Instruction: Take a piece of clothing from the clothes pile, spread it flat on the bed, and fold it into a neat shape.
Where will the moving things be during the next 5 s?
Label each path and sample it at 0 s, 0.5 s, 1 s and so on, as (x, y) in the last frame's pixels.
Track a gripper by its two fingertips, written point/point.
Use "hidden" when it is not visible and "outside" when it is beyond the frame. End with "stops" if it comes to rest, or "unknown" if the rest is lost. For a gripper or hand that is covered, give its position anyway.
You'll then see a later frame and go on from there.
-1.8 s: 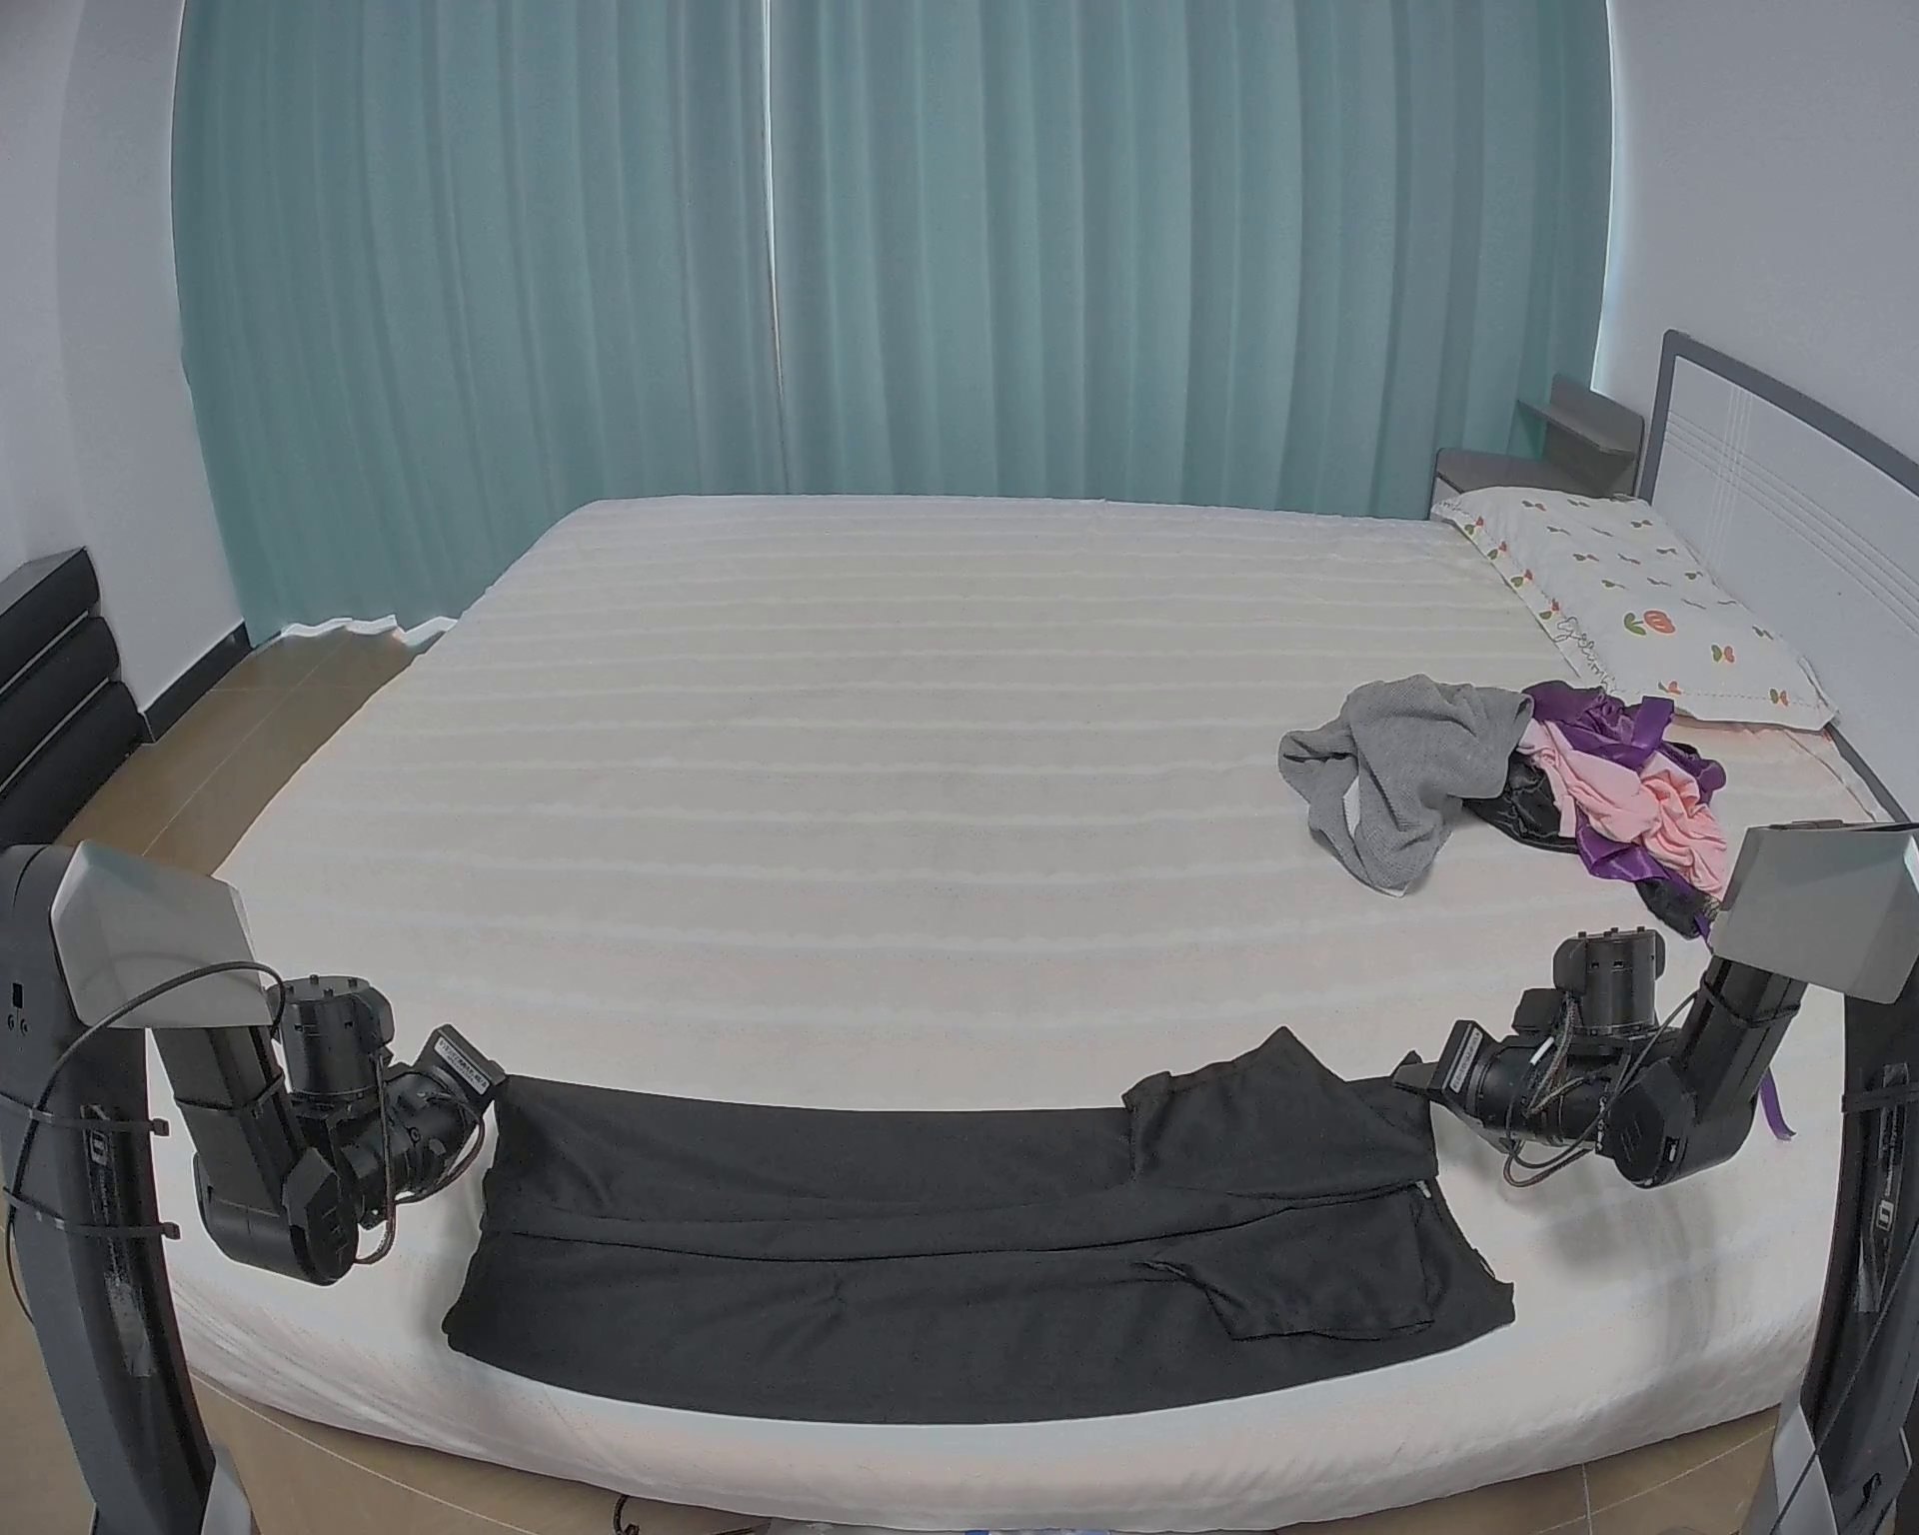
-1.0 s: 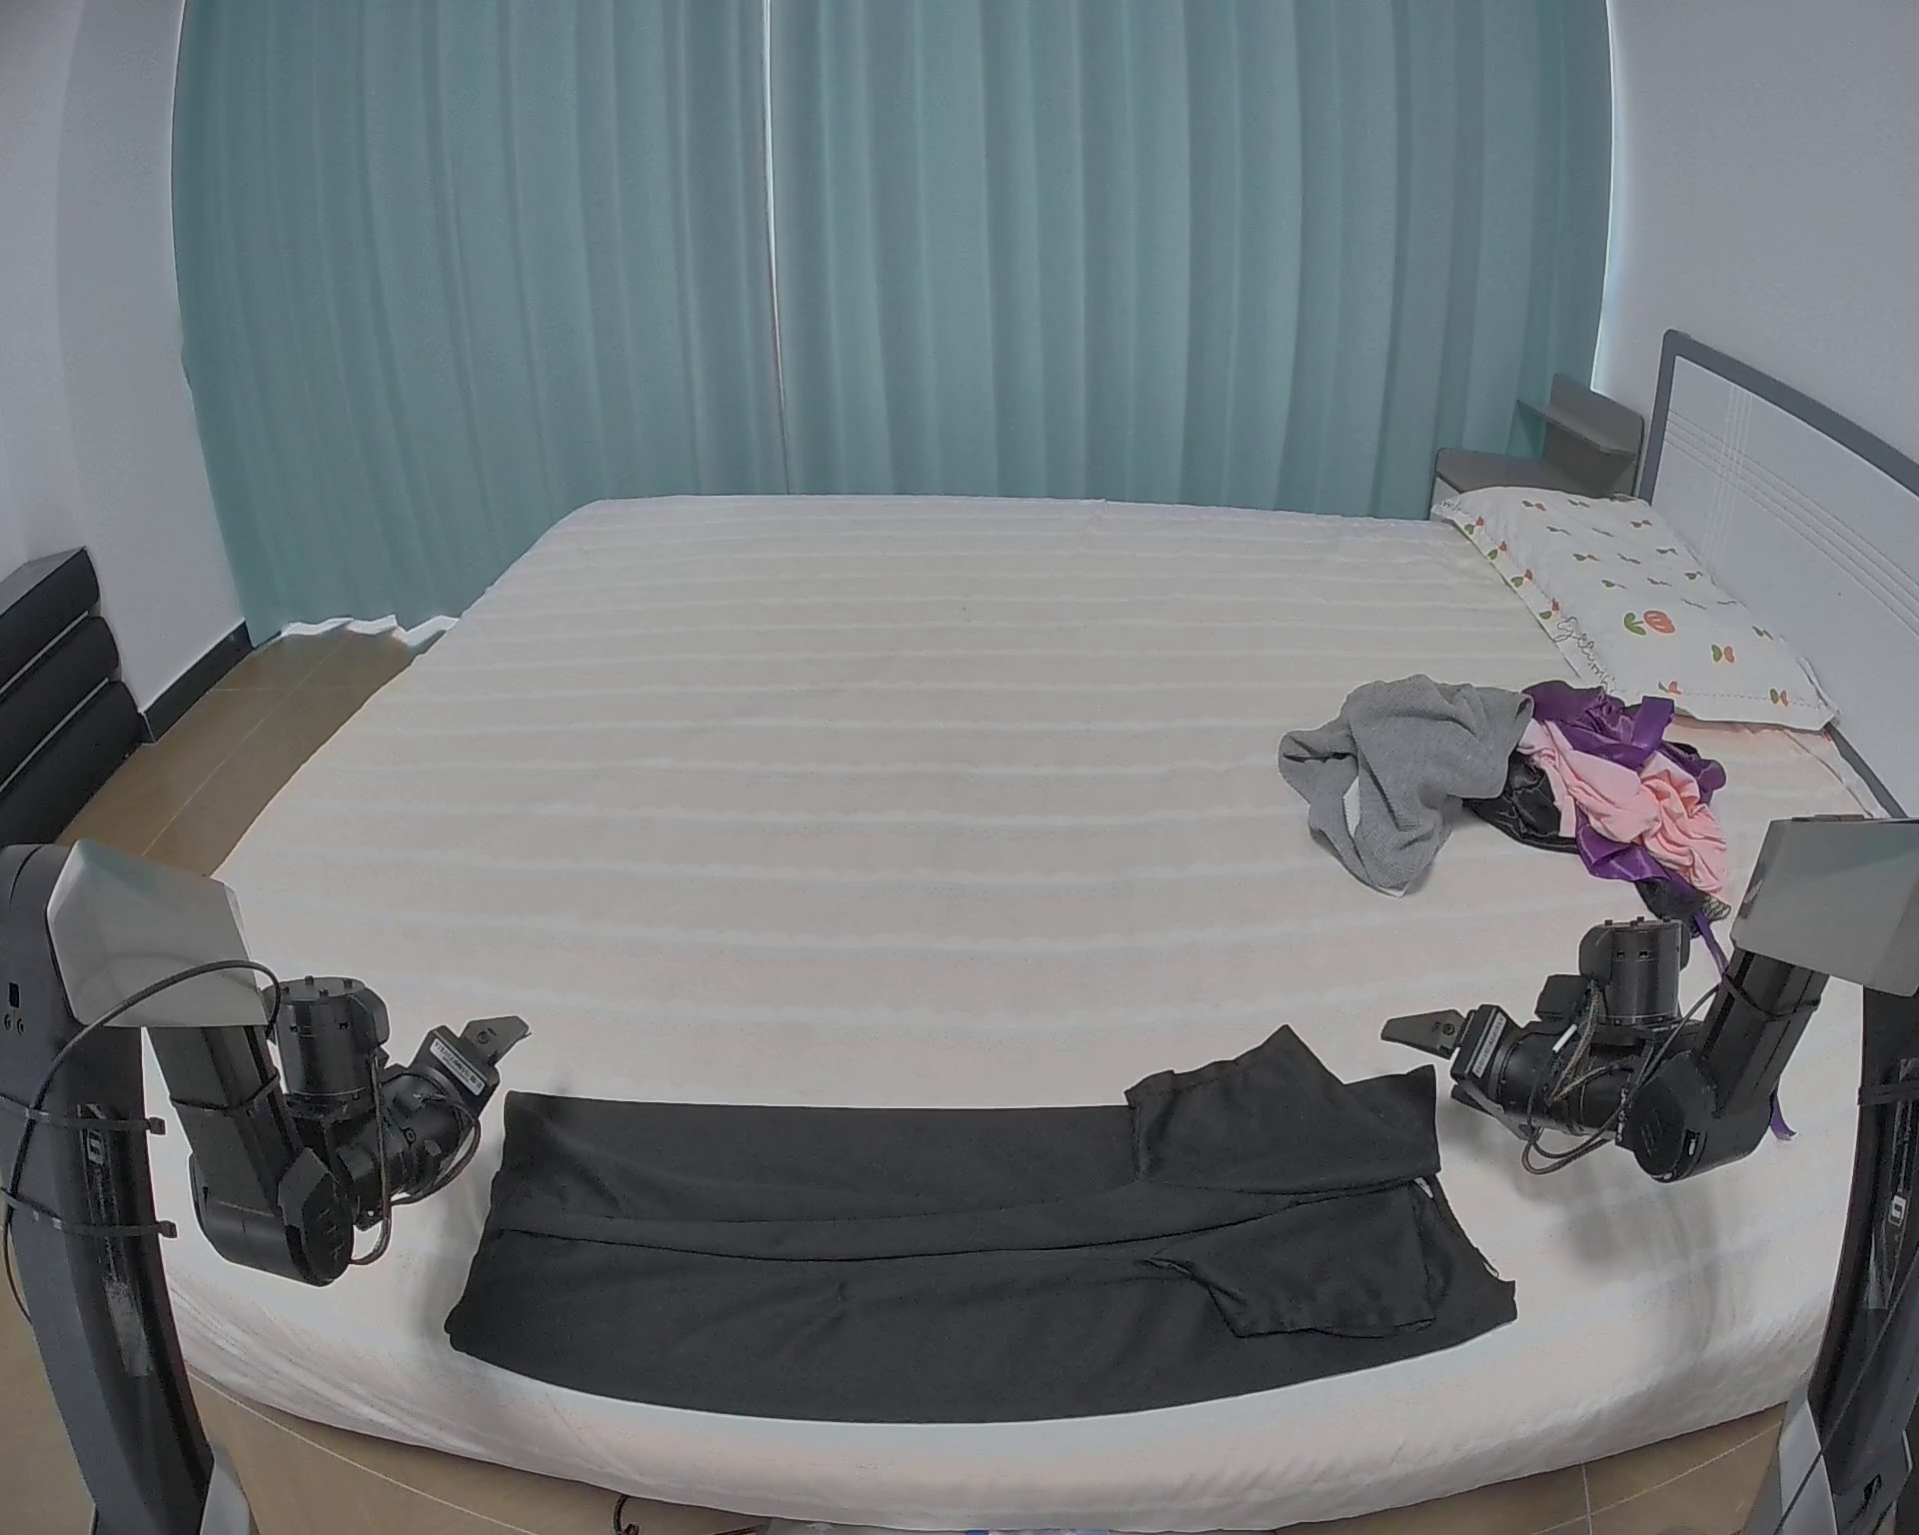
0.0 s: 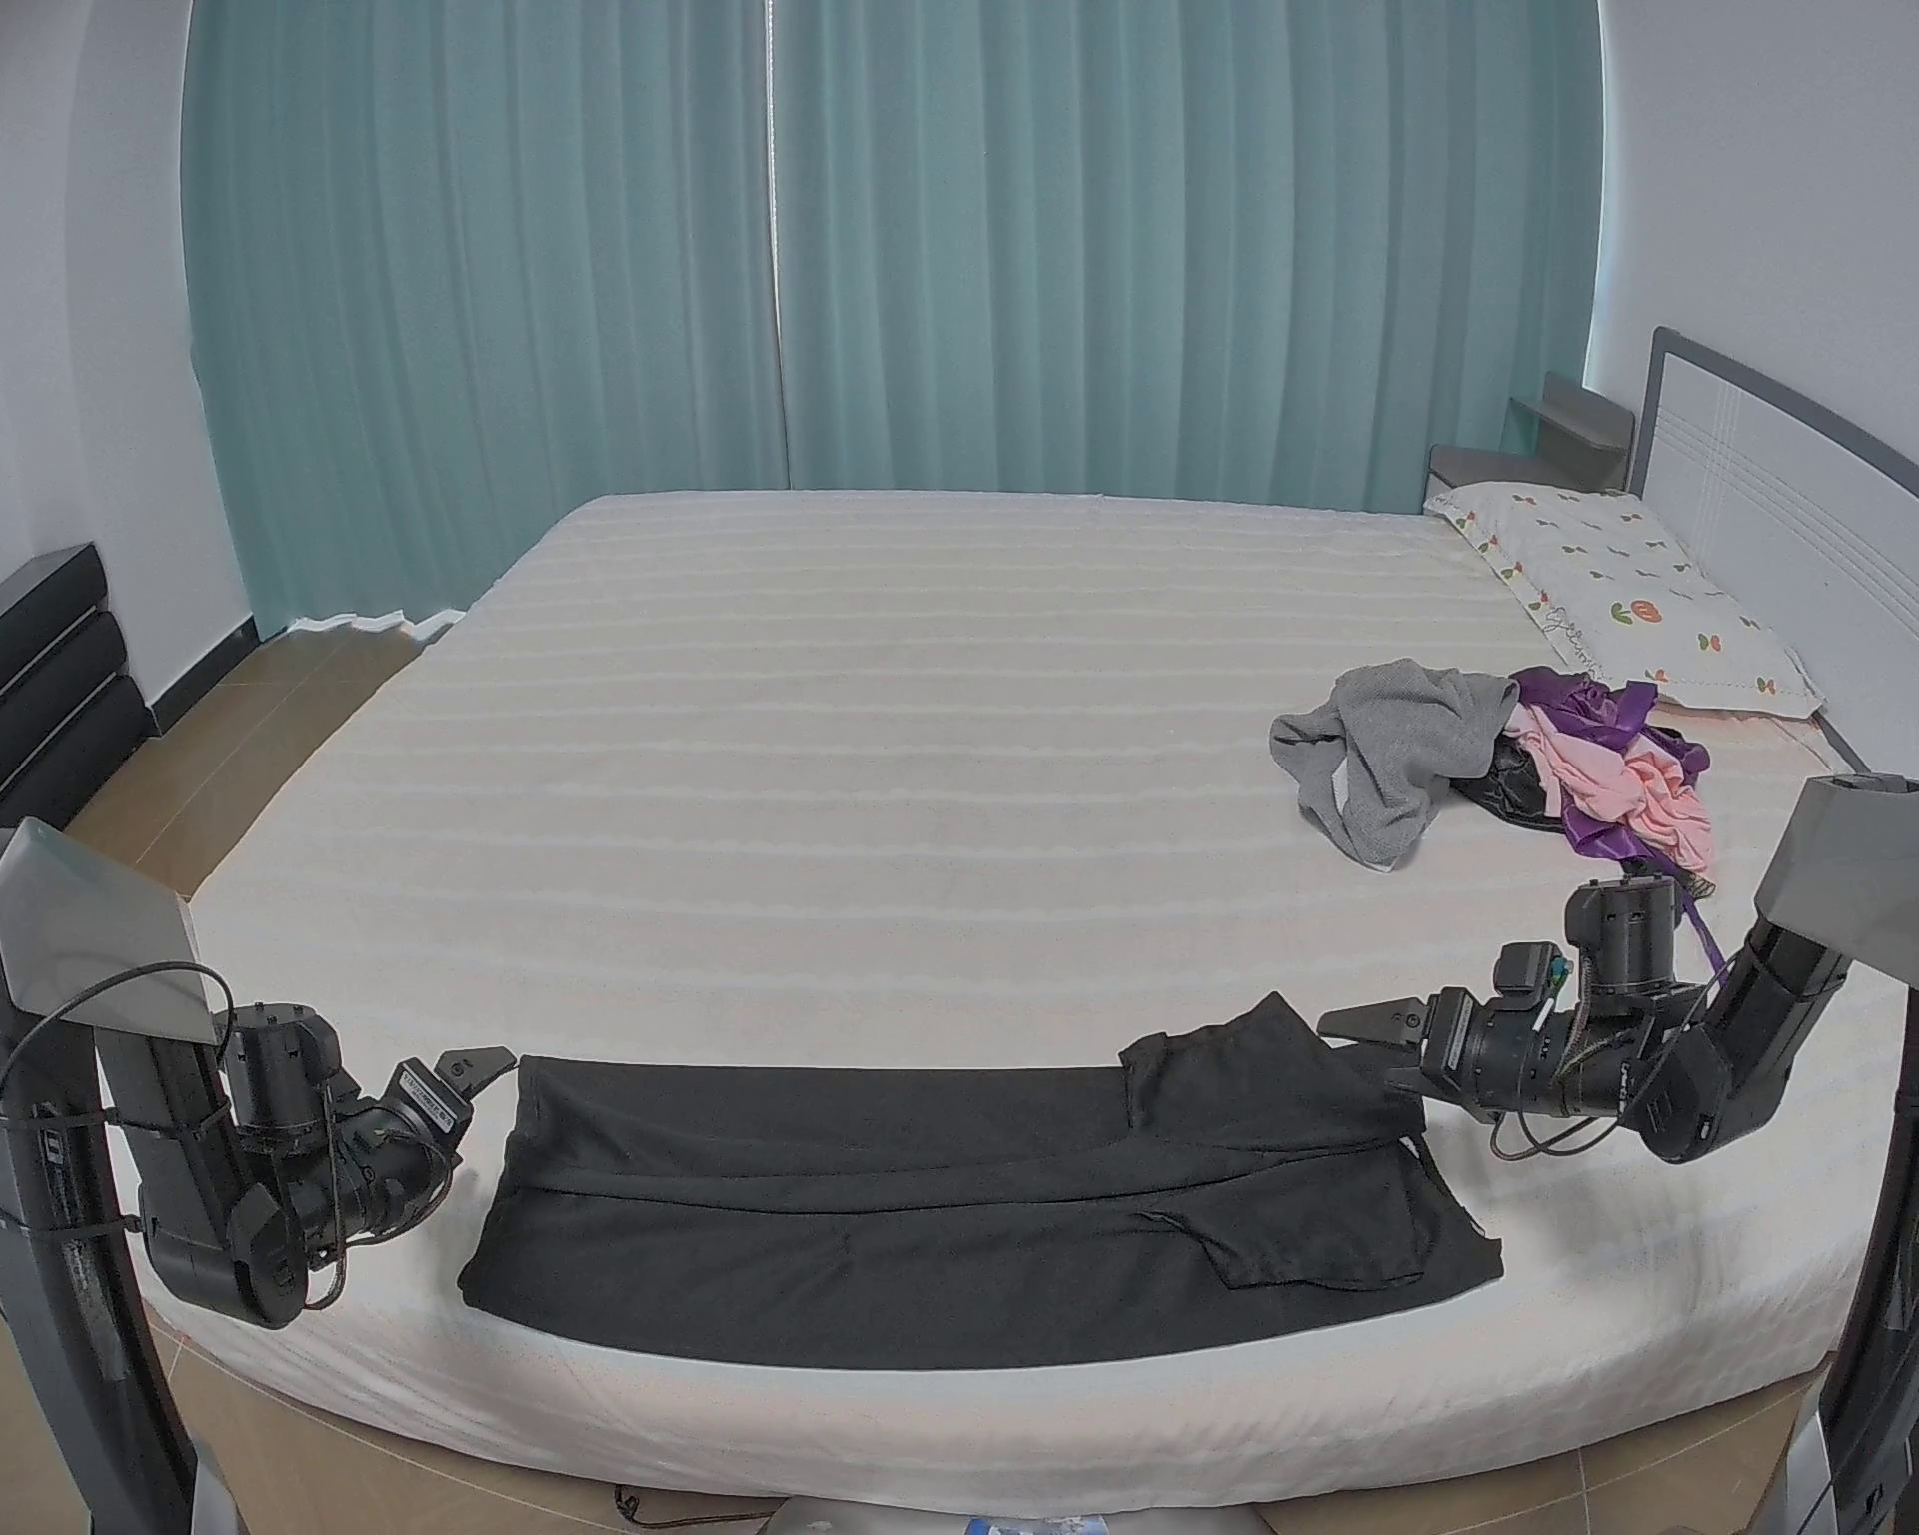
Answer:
robot's left gripper: (456, 1156)/(509, 1062) (458, 1161)/(511, 1068) (458, 1162)/(511, 1068) (458, 1162)/(511, 1069) (458, 1162)/(512, 1068) (474, 1172)/(532, 1080) (488, 1170)/(560, 1088) (500, 1160)/(560, 1104) (520, 1117)/(525, 1113) (520, 1107)/(525, 1103) (514, 1093)/(519, 1088)
robot's right gripper: (1325, 1028)/(1392, 1079) (1293, 1032)/(1371, 1069) (1337, 1080)/(1342, 1081) (1389, 1092)/(1393, 1094) (1406, 1103)/(1411, 1105) (1390, 1113)/(1455, 1147) (1396, 1123)/(1476, 1189) (1392, 1123)/(1474, 1196) (1339, 1128)/(1430, 1204) (1319, 1102)/(1410, 1180) (1364, 1132)/(1370, 1137)

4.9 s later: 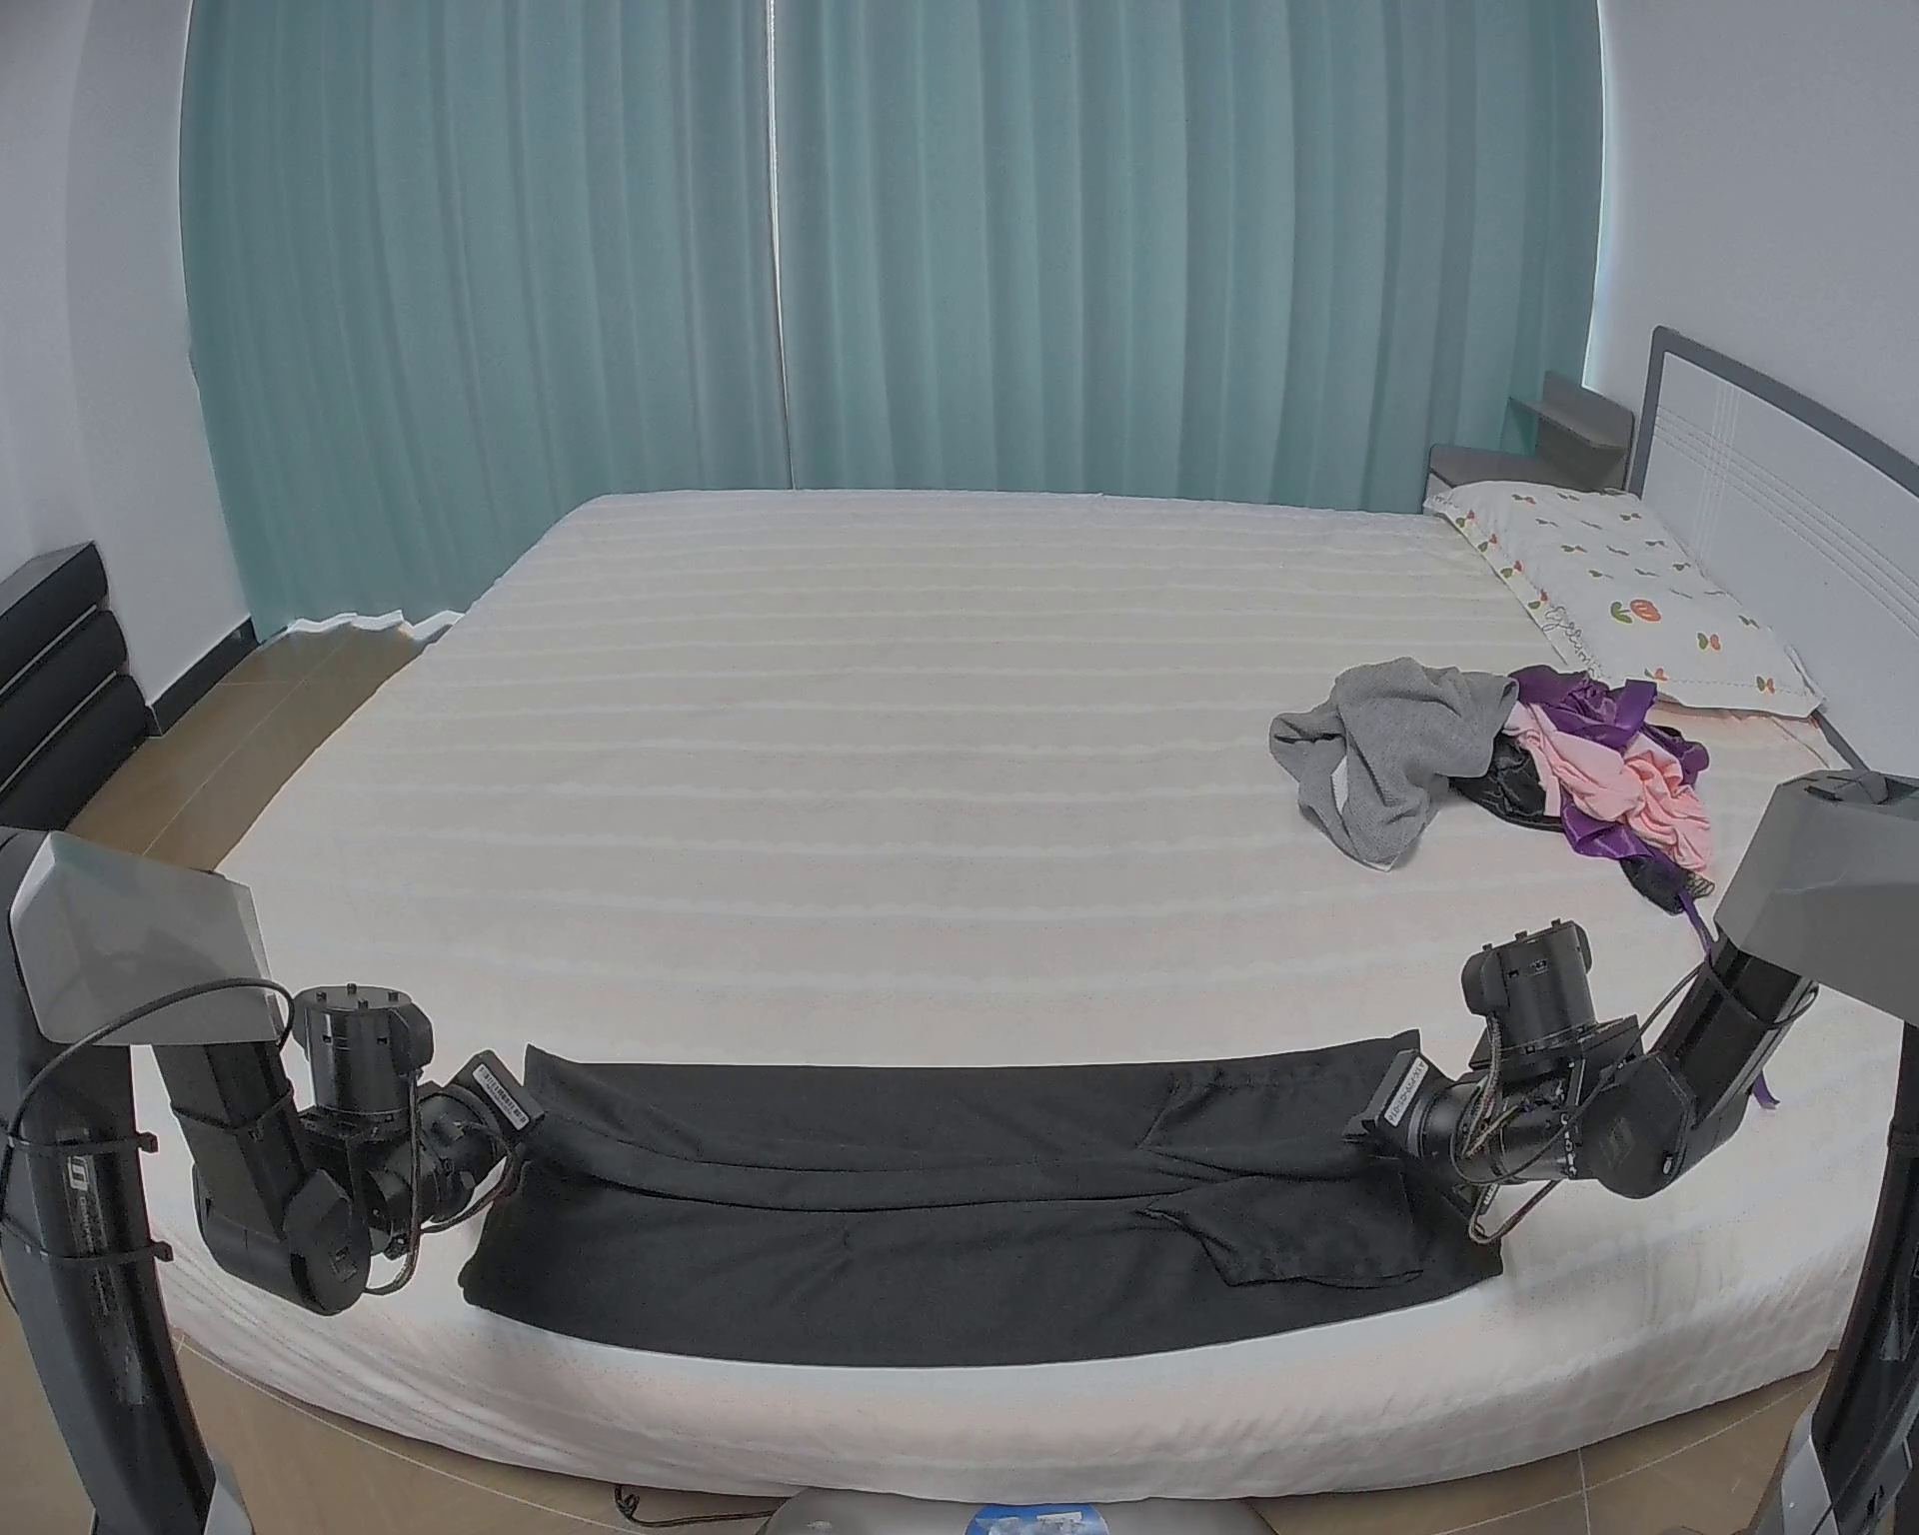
robot's left gripper: (517, 1103)/(521, 1099) (507, 1018)/(511, 1013) (502, 964)/(506, 959) (509, 1051)/(514, 1046) (494, 1137)/(537, 1087) (468, 1091)/(537, 1003) (512, 1055)/(583, 976) (526, 1052)/(530, 1048) (522, 1056)/(526, 1052) stops
robot's right gripper: (1352, 1134)/(1378, 1156) (1350, 1028)/(1355, 1033) (1343, 964)/(1347, 969) (1368, 1073)/(1373, 1077) (1365, 1137)/(1399, 1163) (1385, 1034)/(1458, 1116) (1385, 1027)/(1453, 1110) (1388, 1015)/(1454, 1097) (1361, 1014)/(1429, 1094) (1404, 1046)/(1409, 1051) (1400, 1035)/(1426, 1063)

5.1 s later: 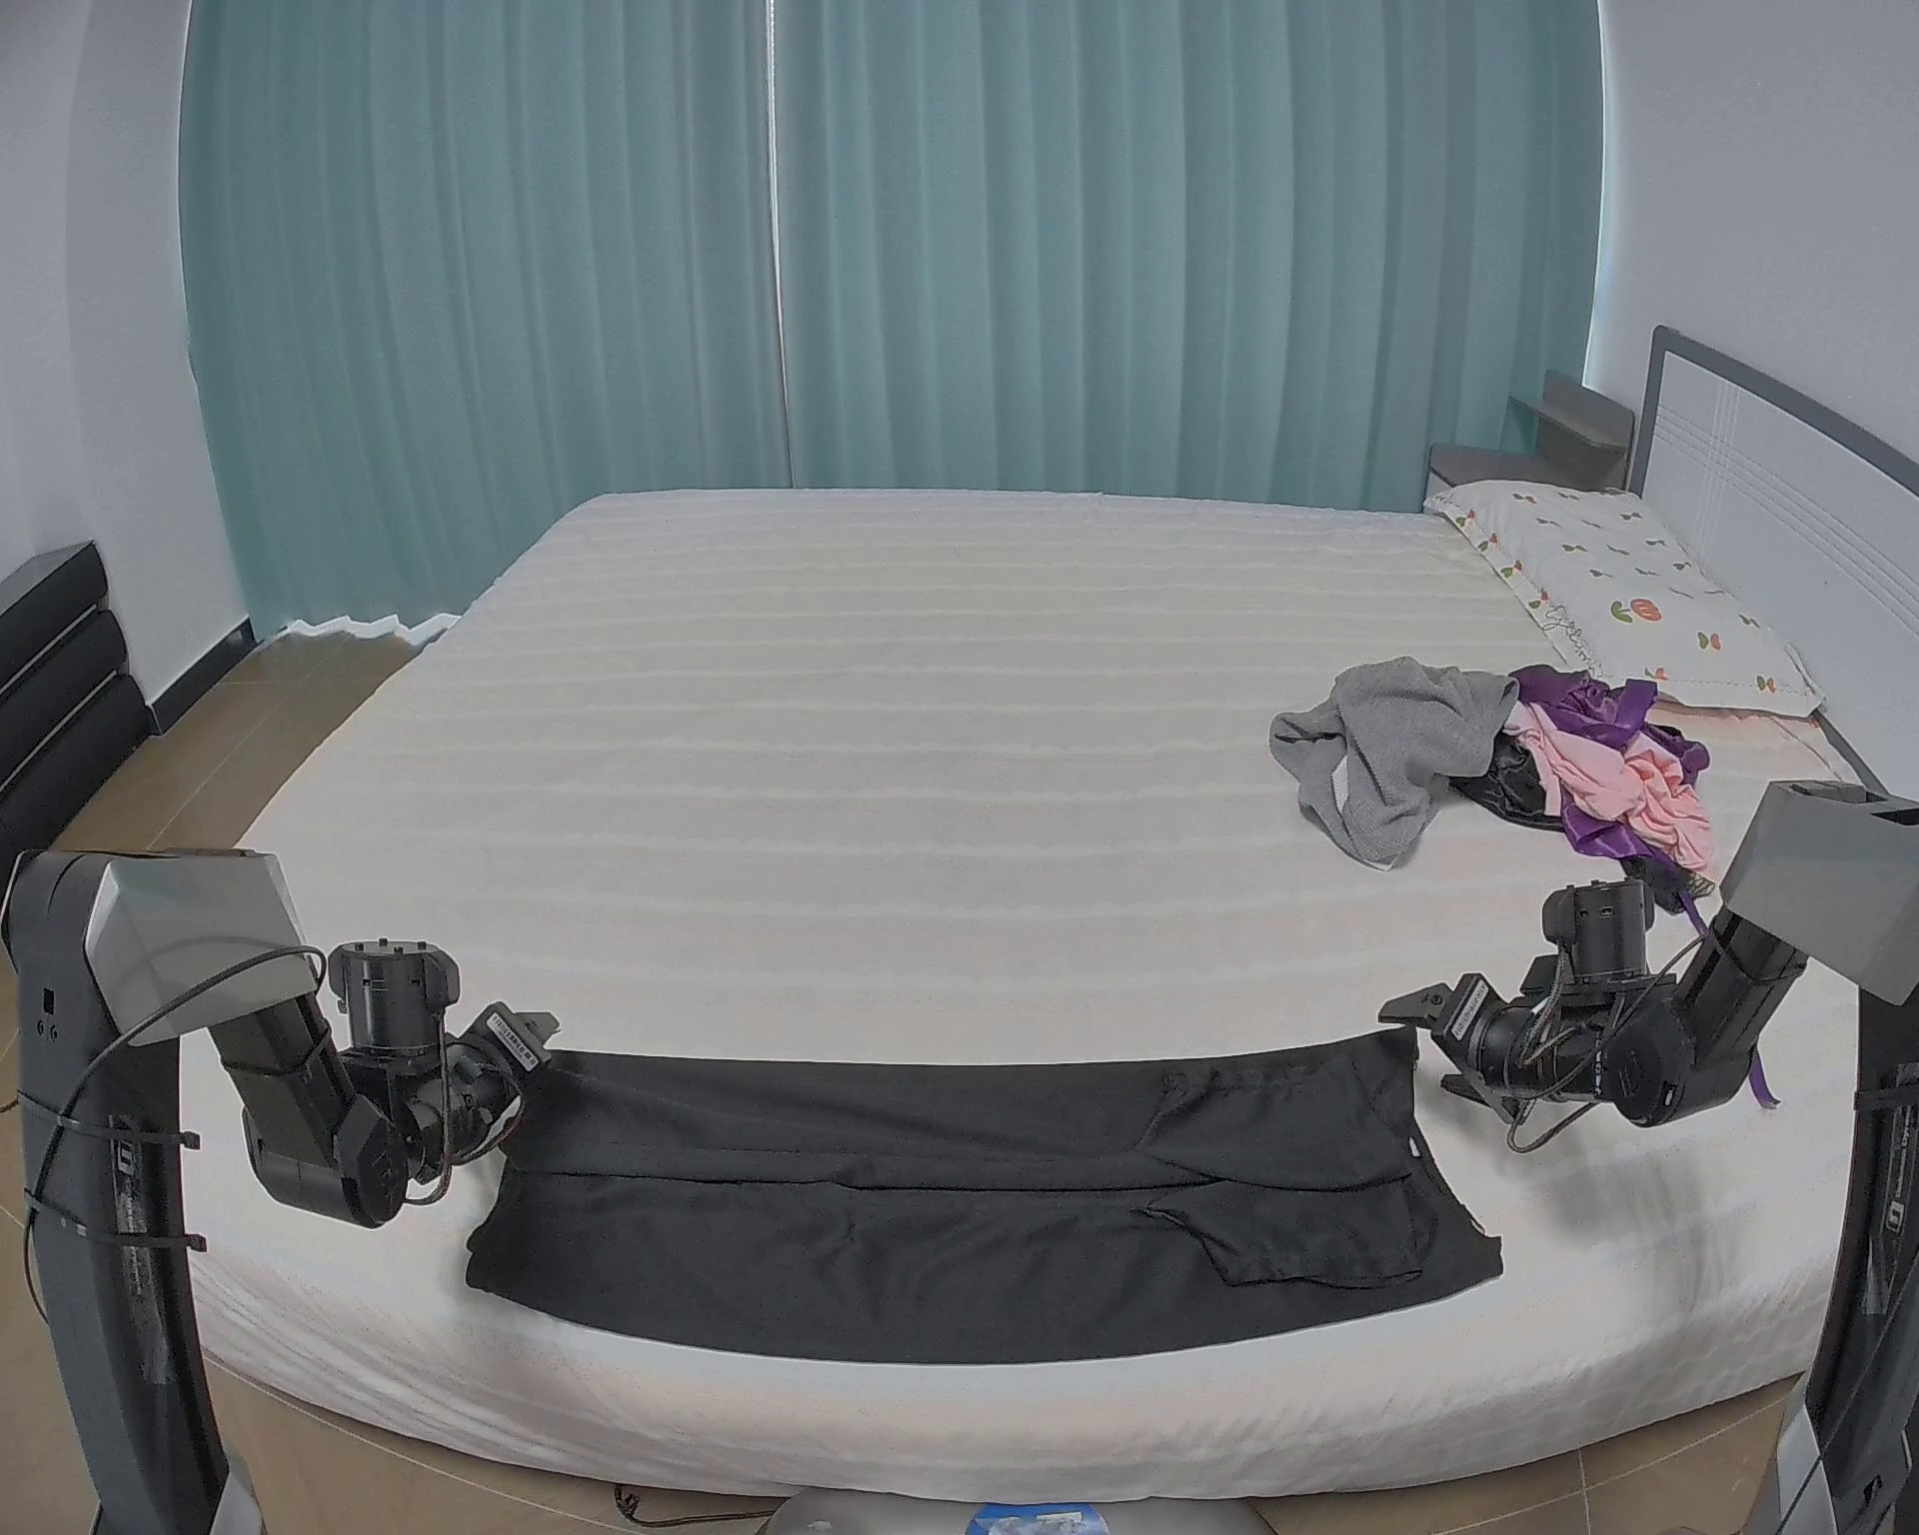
black garment: (980, 1199) (980, 1199) (980, 1163) (980, 1148) (980, 1145) (978, 1145) (978, 1145) (978, 1145) (978, 1176) stops
robot's left gripper: (496, 1084)/(550, 1027) (448, 1139)/(518, 1050) (461, 1220)/(530, 1130) (473, 1219)/(552, 1147) (488, 1224)/(547, 1176) (497, 1238)/(502, 1235) (463, 1254)/(524, 1203) (435, 1223)/(511, 1147) (432, 1201)/(506, 1123) (467, 1149)/(543, 1074) (484, 1137)/(575, 1082)
robot's right gripper: (1385, 1021)/(1444, 1085) (1415, 1018)/(1486, 1097) (1425, 1071)/(1491, 1149) (1420, 1086)/(1486, 1163) (1419, 1089)/(1485, 1165) (1417, 1098)/(1484, 1174) (1415, 1104)/(1482, 1180) (1413, 1113)/(1481, 1188) stops

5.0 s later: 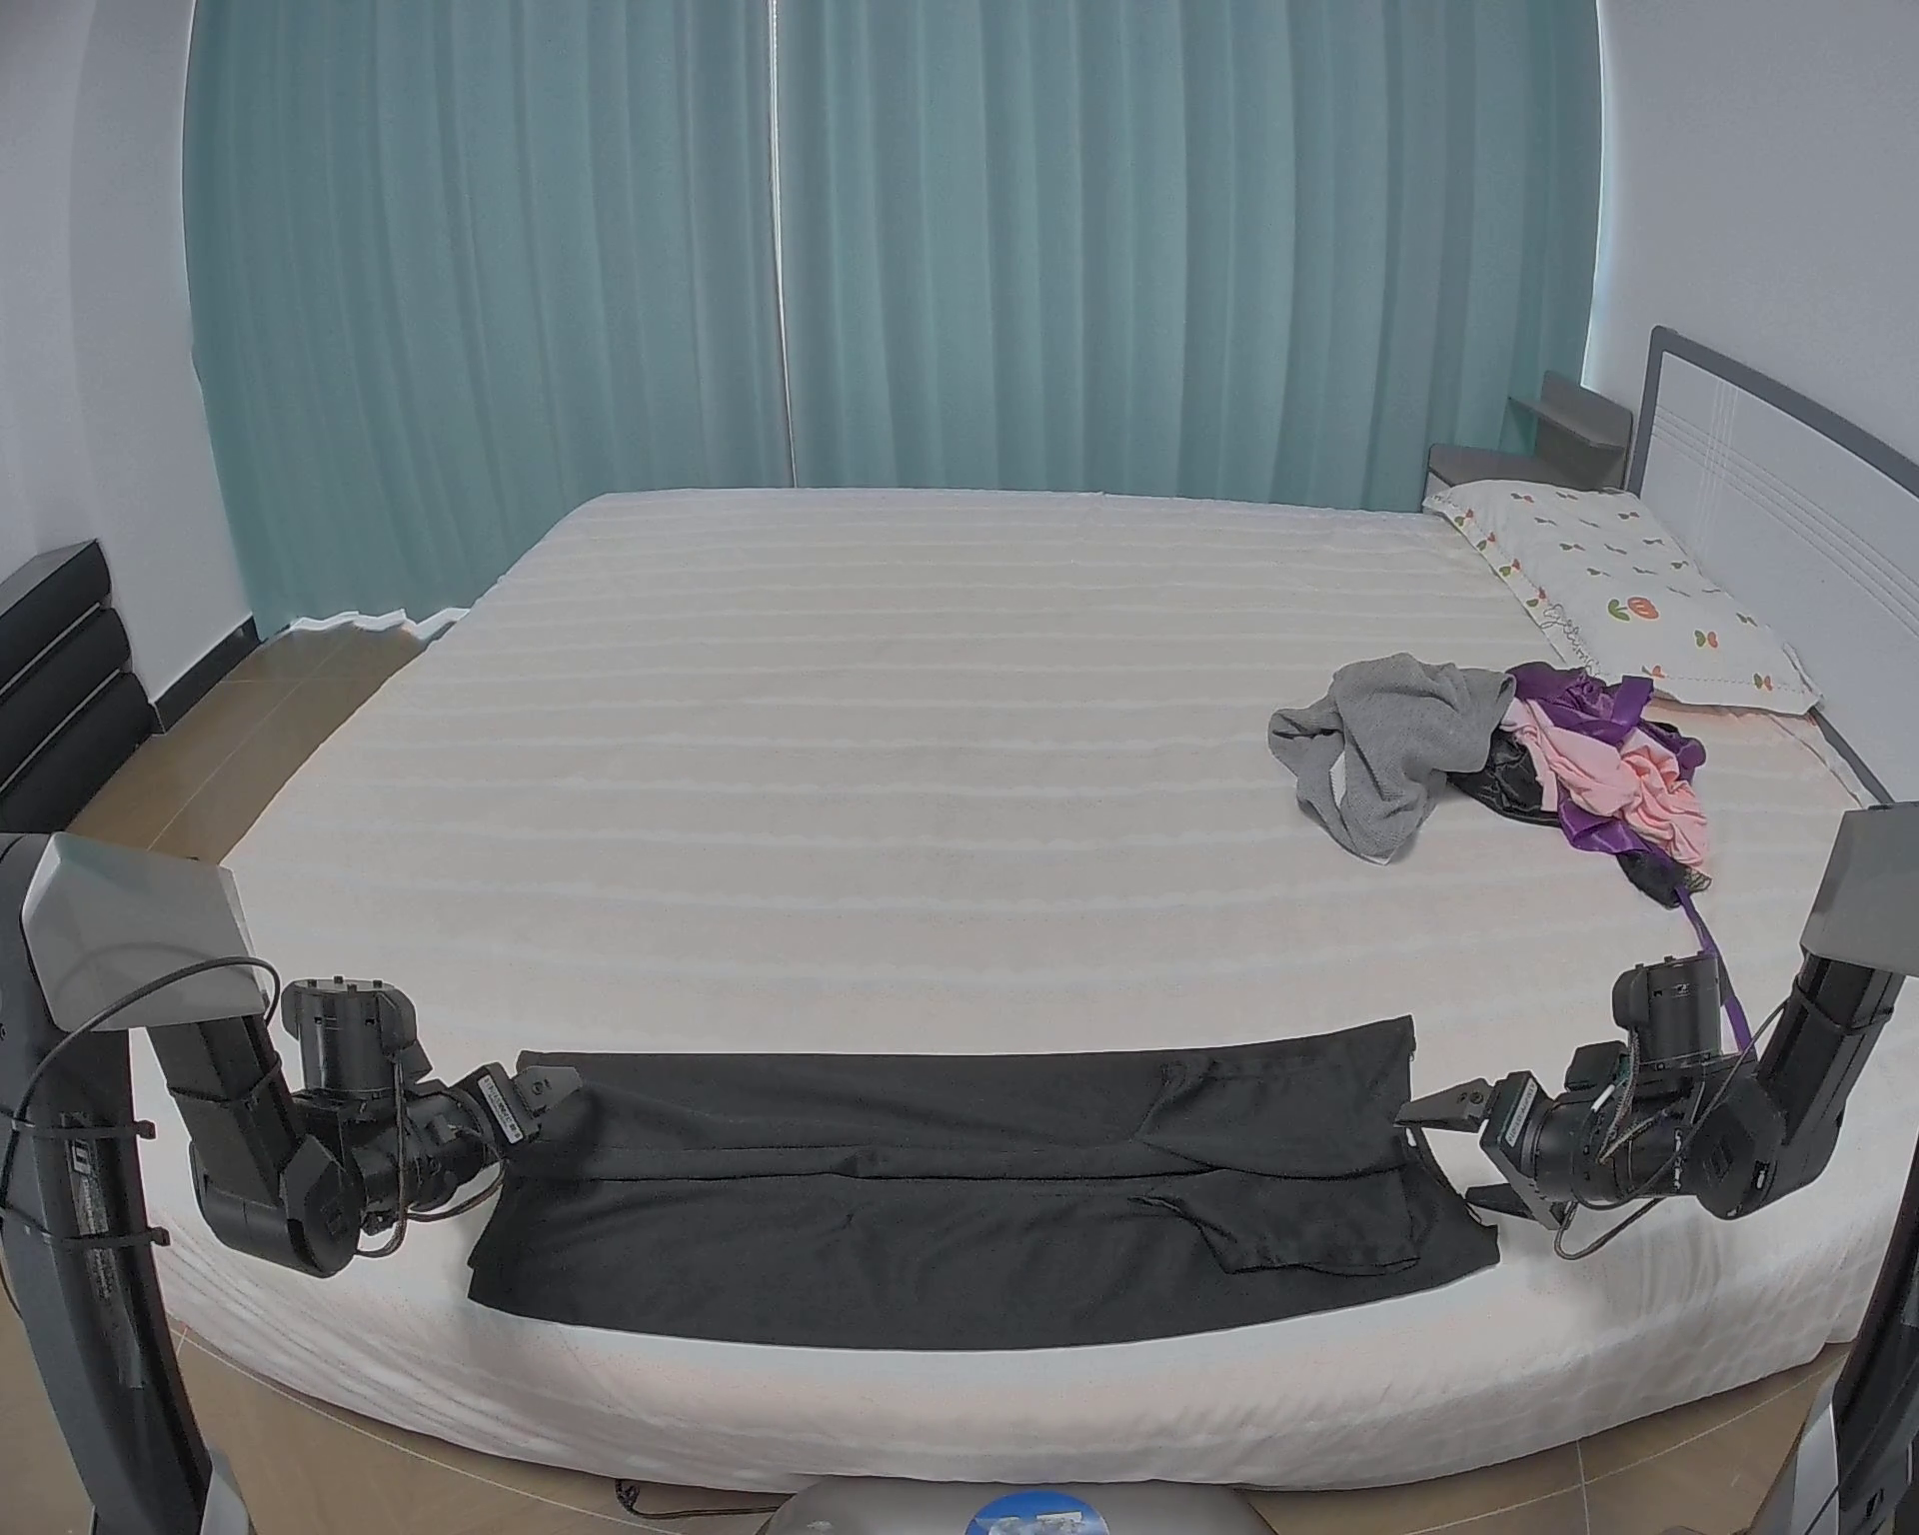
black garment: (978, 1190) (978, 1190) (978, 1190) (978, 1190) (978, 1190) (971, 1190) (971, 1184) (969, 1151) (944, 1149) (898, 1148) (830, 1148)
robot's left gripper: (484, 1137)/(575, 1082) (510, 1155)/(608, 1122) (498, 1166)/(601, 1143) (517, 1177)/(618, 1158) (559, 1158)/(566, 1156) (535, 1138)/(543, 1136) (541, 1136)/(548, 1133) (558, 1096)/(565, 1092) (564, 1079)/(571, 1076) (648, 1069)/(656, 1066) (780, 1052)/(789, 1050)

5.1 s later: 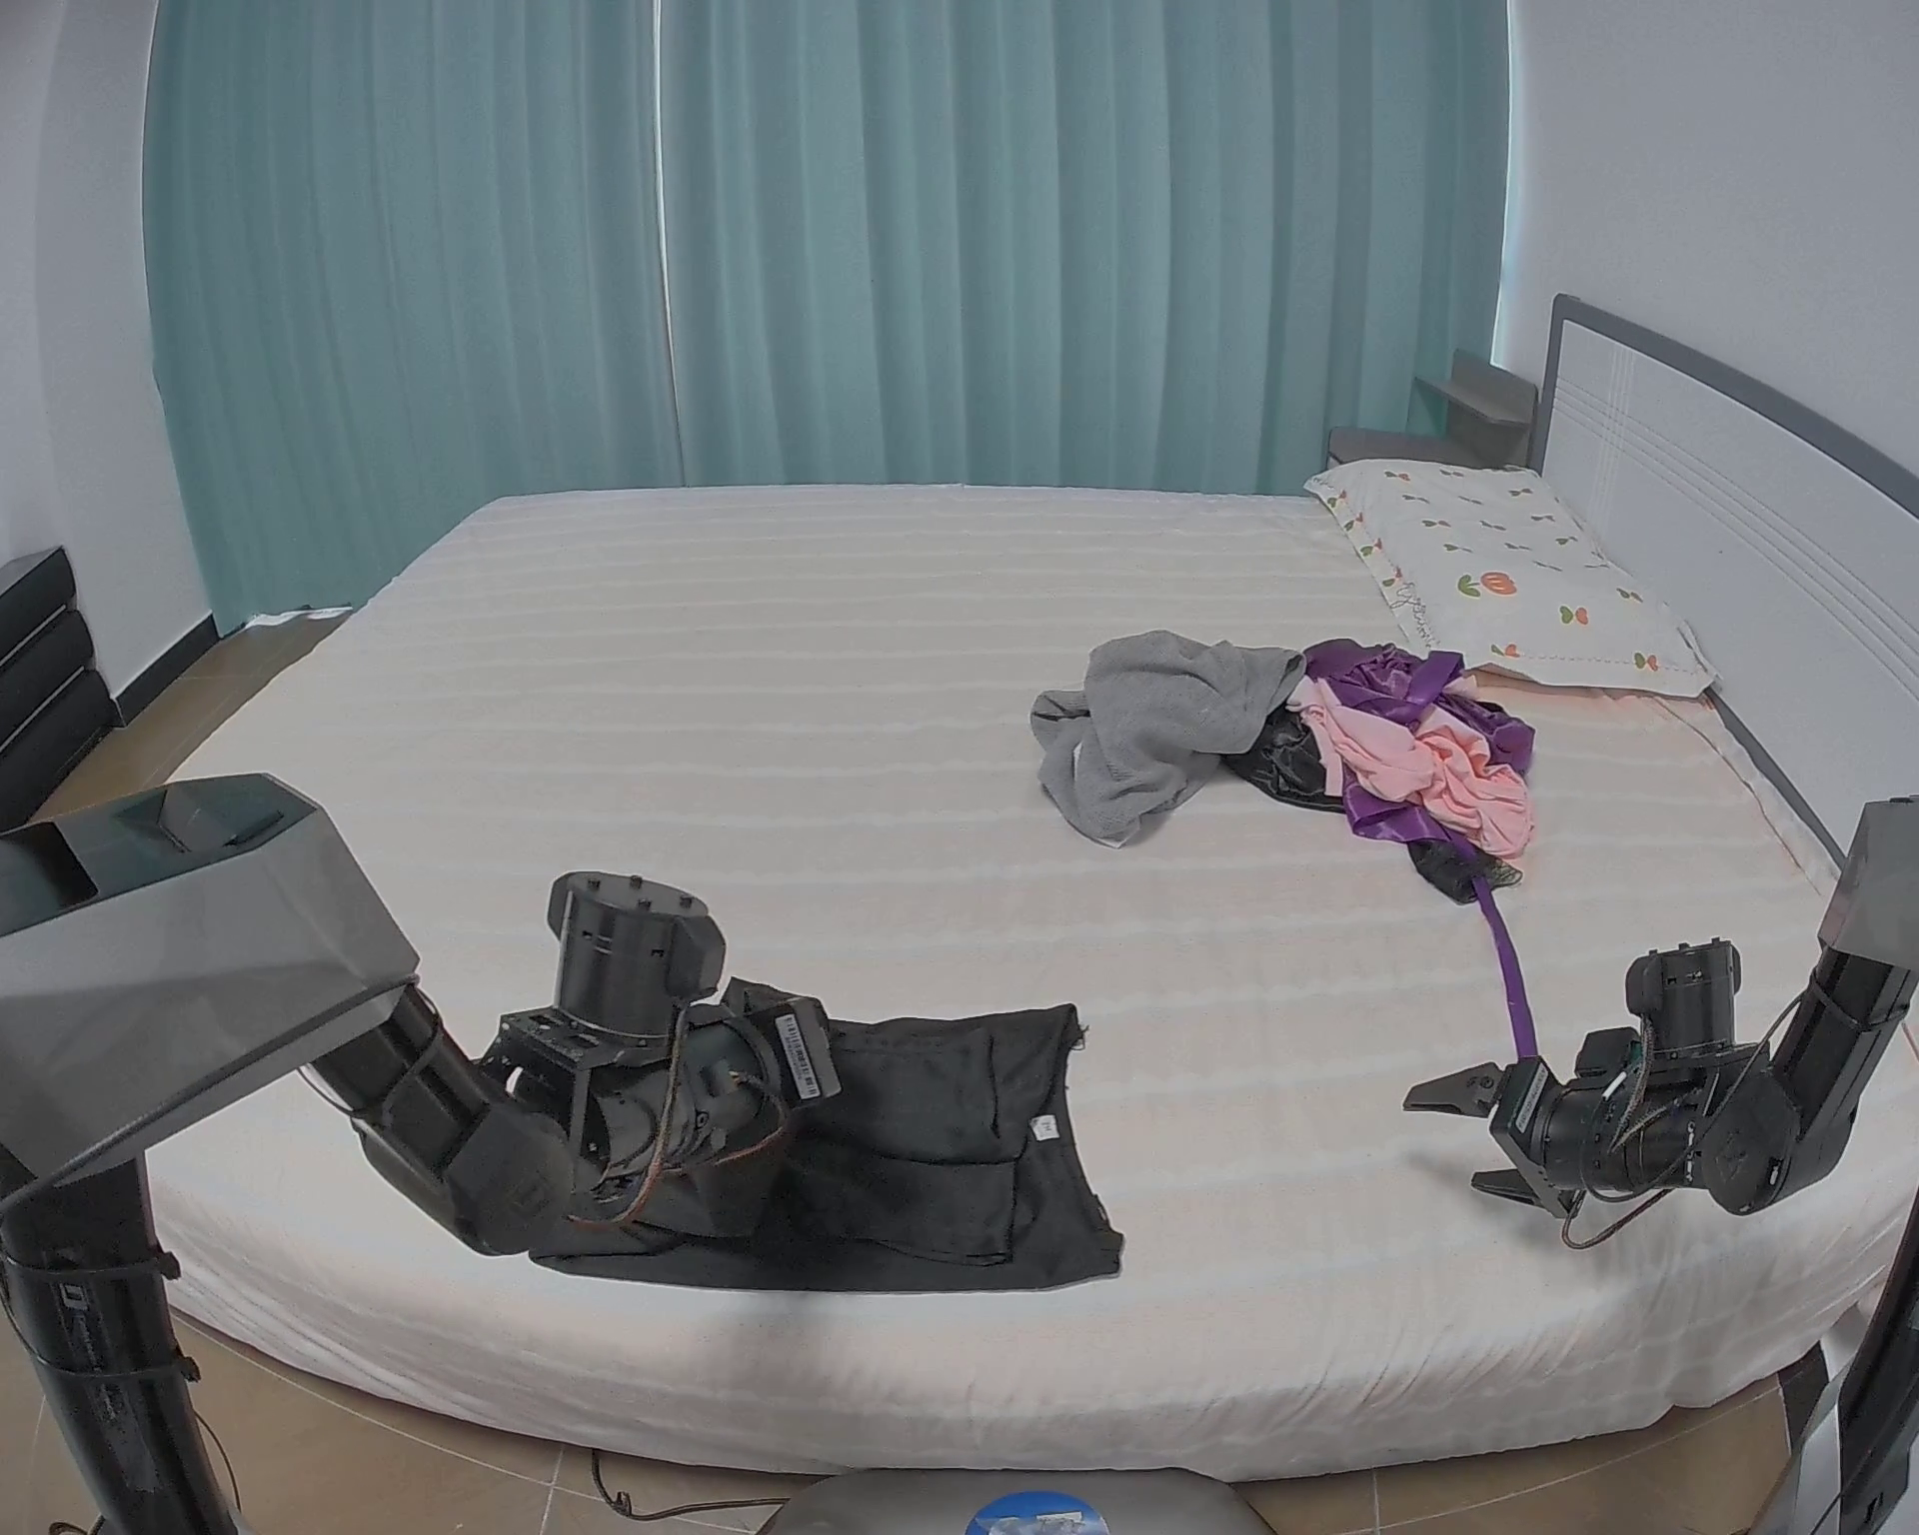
black garment: (816, 1148) (778, 1161) (771, 1166) (771, 1166) (804, 1167) (905, 1171) (1029, 1174) (1081, 1179) stops
robot's left gripper: (805, 1045)/(814, 1042) (893, 1045)/(908, 1041) (834, 1097)/(967, 1038) (703, 1121)/(819, 1041) (626, 1175)/(704, 1071) (618, 1201)/(691, 1096) (665, 1201)/(743, 1096) (680, 1205)/(762, 1105) stops
robot's right gripper: (1411, 1105)/(1478, 1182) (1407, 1109)/(1474, 1185) (1406, 1112)/(1474, 1188) (1405, 1117)/(1473, 1193) (1387, 1131)/(1459, 1203) (1360, 1146)/(1441, 1211) (1237, 1146)/(1341, 1190) (1206, 1144)/(1330, 1174) (1248, 1174)/(1371, 1190) (1351, 1145)/(1474, 1151) (1237, 1072)/(1345, 1119)

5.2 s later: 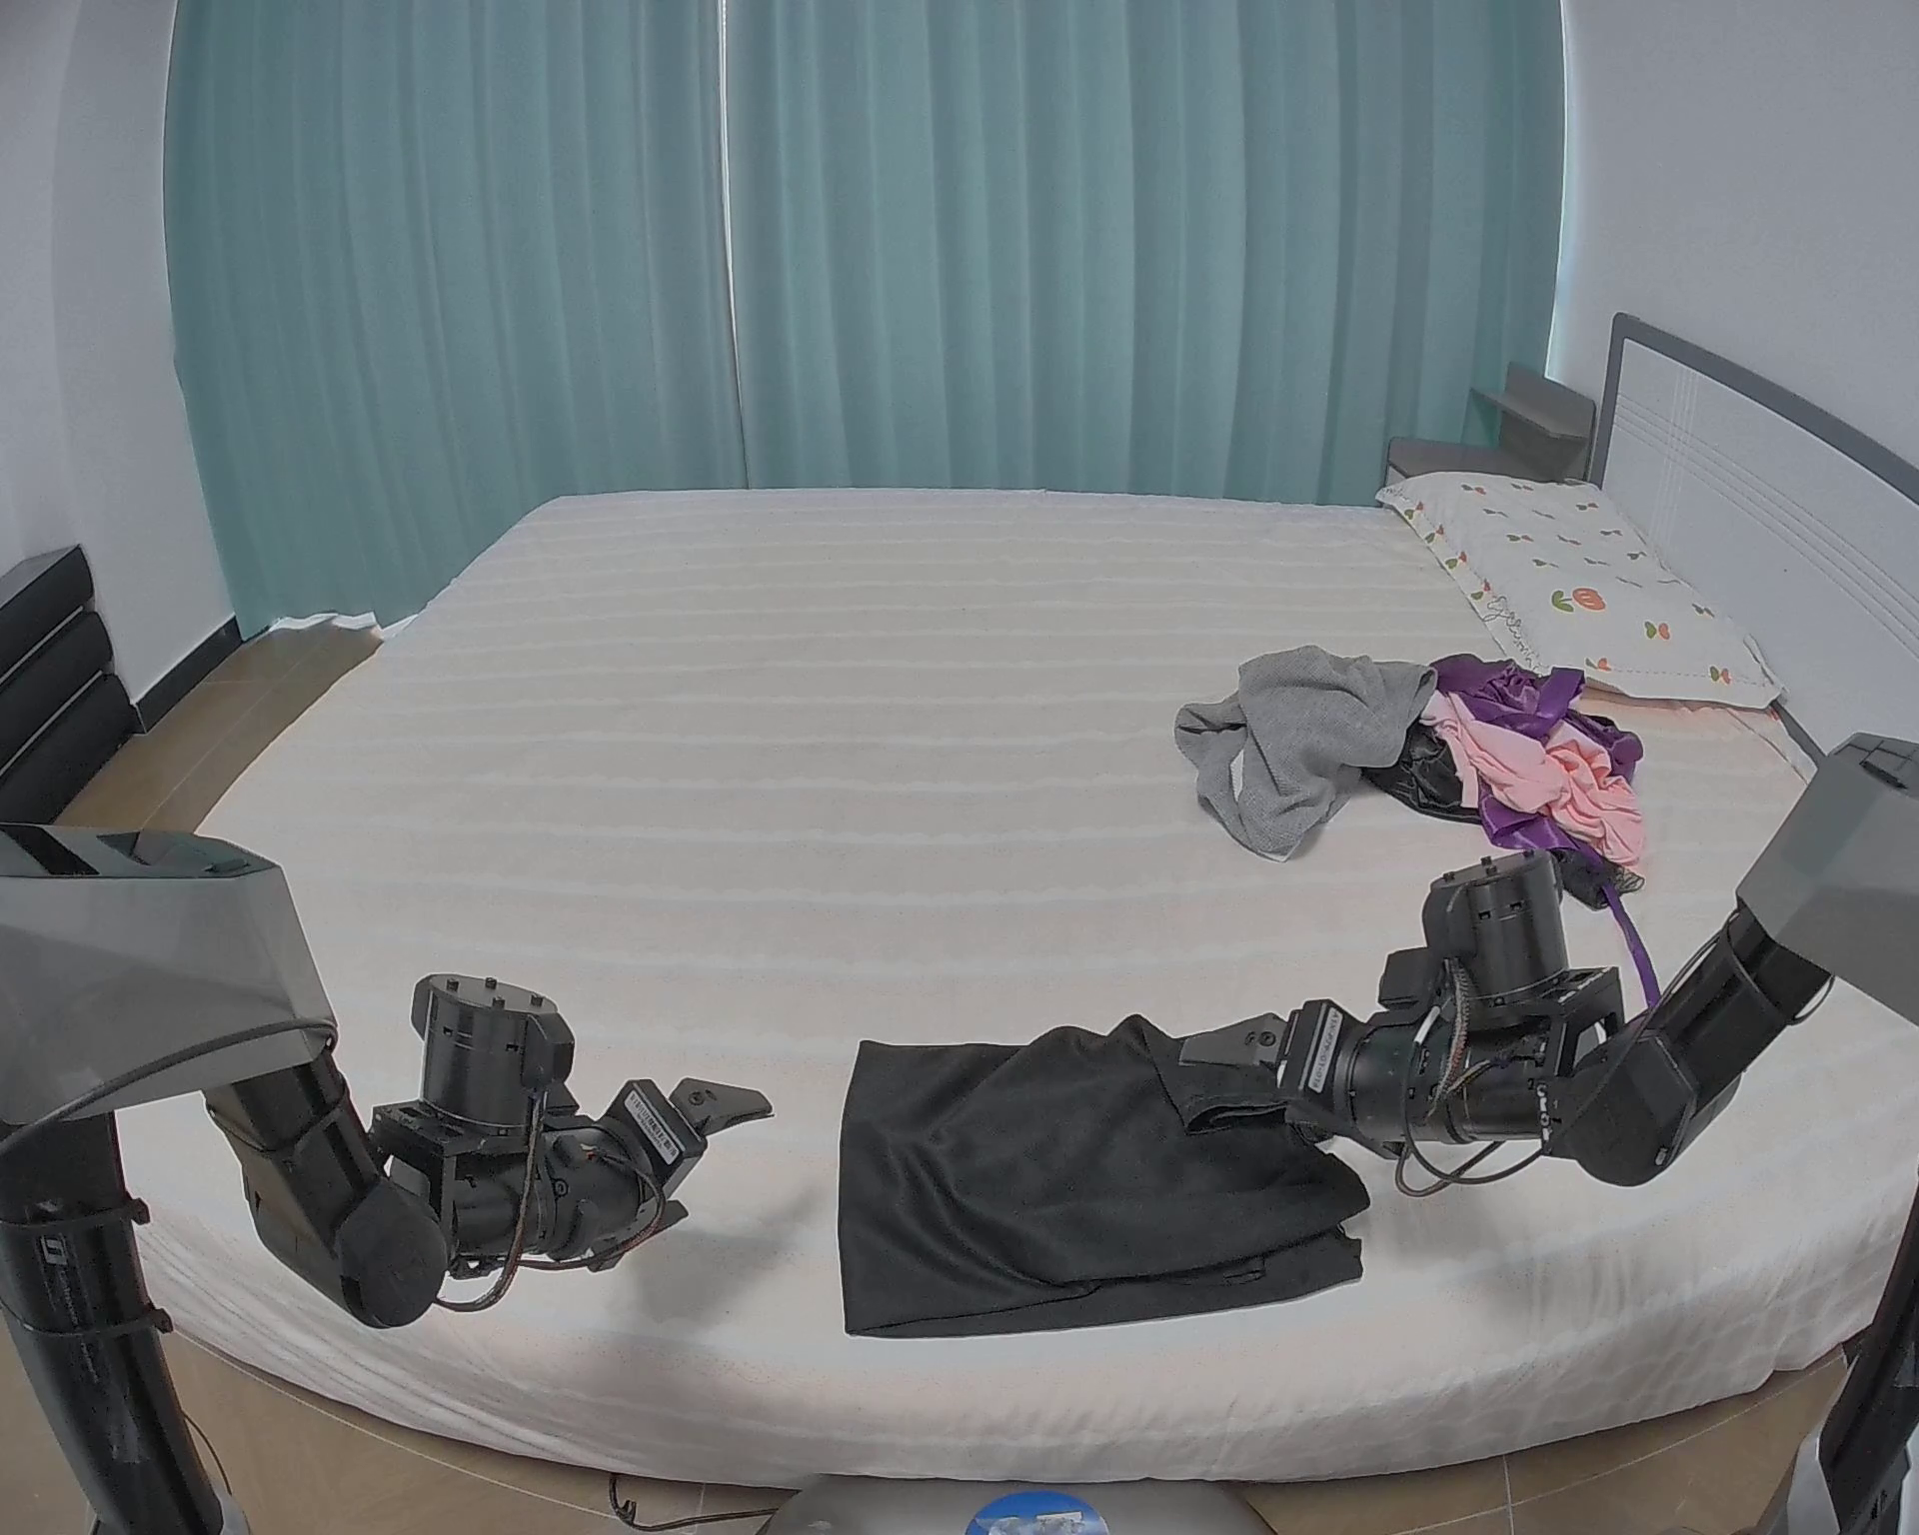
robot's right gripper: (1191, 1059)/(1293, 1118) (1082, 1093)/(1193, 1141) (1100, 1044)/(1206, 1096) (1215, 944)/(1304, 1008) (1211, 986)/(1302, 1030) (1282, 1023)/(1287, 1026) (1309, 1028)/(1315, 1031) (1270, 989)/(1361, 1037) (1303, 1181)/(1389, 1211) (1342, 1210)/(1359, 1215) (1382, 1220)/(1387, 1222)

